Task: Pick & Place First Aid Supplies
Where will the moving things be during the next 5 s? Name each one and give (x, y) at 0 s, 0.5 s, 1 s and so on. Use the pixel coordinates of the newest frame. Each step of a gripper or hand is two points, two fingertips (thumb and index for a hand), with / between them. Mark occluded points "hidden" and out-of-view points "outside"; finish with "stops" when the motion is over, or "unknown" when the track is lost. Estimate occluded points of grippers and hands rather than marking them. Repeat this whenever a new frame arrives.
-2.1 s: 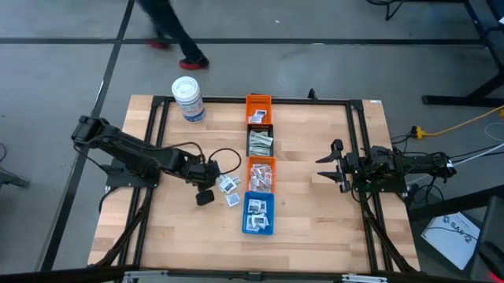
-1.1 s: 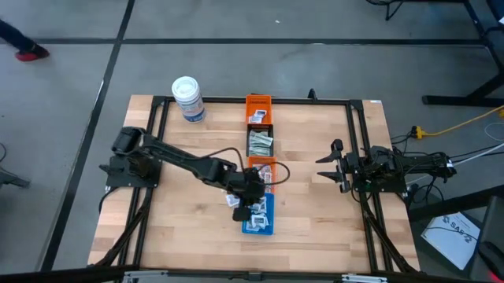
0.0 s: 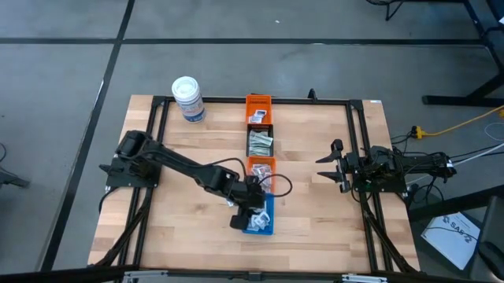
robot's left gripper: (260, 205)/(257, 214) (240, 184)/(236, 192) (228, 169)/(225, 176) (227, 174)/(223, 180) (228, 175)/(225, 180) (231, 177)/(231, 177) (236, 170)/(236, 170) (243, 160)/(243, 160) (256, 151)/(256, 151) (273, 150)/(273, 150) (272, 143)/(272, 143)

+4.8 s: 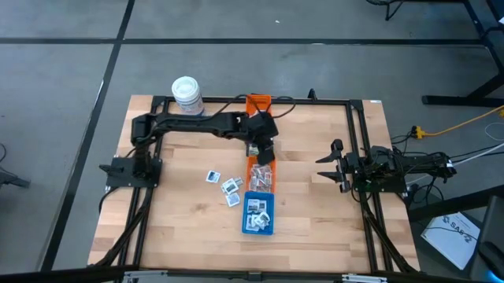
robot's left gripper: (273, 144)/(274, 144) (271, 137)/(271, 138) (268, 134)/(271, 140) (265, 137)/(268, 144) (266, 150)/(267, 156) (252, 164)/(252, 169) (233, 177)/(232, 182) (214, 183)/(213, 188) (214, 177)/(212, 186) (213, 177)/(212, 184) (214, 180)/(214, 180)

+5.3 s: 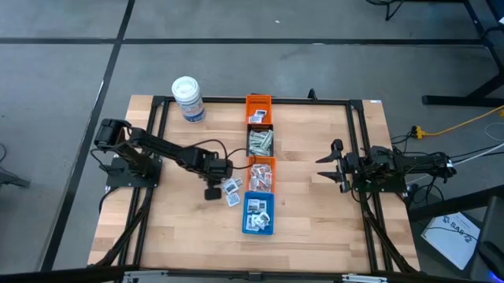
human hand: outside outside outside outside (238, 281)/(257, 271) (230, 271)/(254, 259) outside outside outside outside outside
robot's left gripper: (221, 181)/(221, 181) (236, 171)/(236, 171) (257, 147)/(257, 147) (265, 123)/(265, 123) (265, 111)/(265, 111) (260, 108)/(260, 108) (259, 106)/(260, 109) (265, 105)/(267, 111) (275, 127)/(275, 134) (263, 159)/(262, 166) (248, 167)/(246, 174)

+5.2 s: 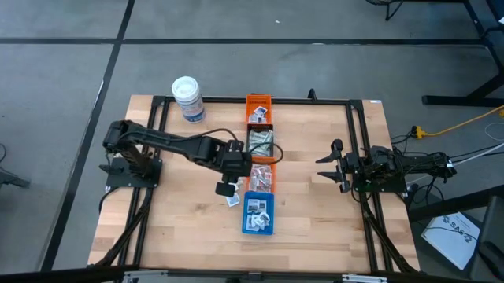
robot's left gripper: (242, 167)/(240, 174) (237, 172)/(235, 178) (234, 178)/(232, 184) (233, 180)/(231, 187) (234, 189)/(232, 195) (236, 188)/(234, 194) (235, 187)/(234, 193) (234, 189)/(232, 194) (235, 186)/(234, 192) (233, 190)/(233, 190) (236, 185)/(236, 185)

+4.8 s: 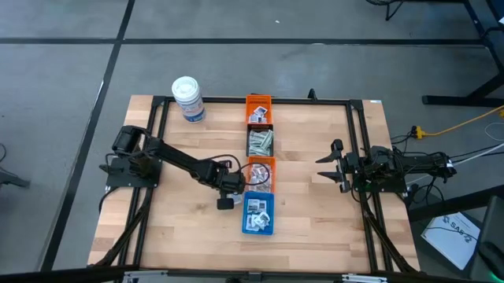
white wipe packet: hidden hidden hidden (256, 189) (258, 208) (259, 222) stops
robot's left gripper: (233, 188)/(233, 188) (240, 183)/(240, 183) (259, 188)/(259, 188) (258, 194)/(258, 194) (260, 216)/(260, 216) (258, 229)/(258, 229) (260, 223)/(259, 229) (249, 209)/(247, 218) (235, 210)/(233, 218) (233, 208)/(232, 215) (235, 199)/(233, 206)

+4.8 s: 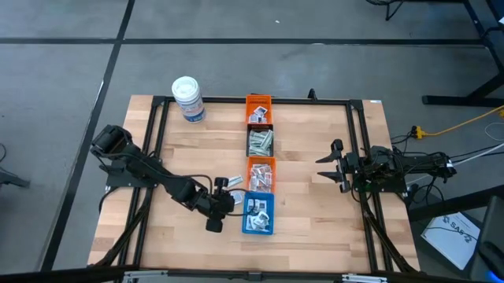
blue and white square packet: (235, 198) hidden hidden hidden (225, 226) (221, 240) (220, 243) (220, 243) (220, 244) (220, 242) (243, 222)
robot's left gripper: (235, 203)/(233, 210) (235, 198)/(234, 205) (237, 199)/(236, 206) (235, 203)/(235, 206) (235, 206)/(235, 206) (235, 216)/(234, 219) (226, 226)/(220, 237) (227, 233)/(220, 243) (225, 237)/(221, 242) (223, 237)/(223, 237) (244, 218)/(244, 218)

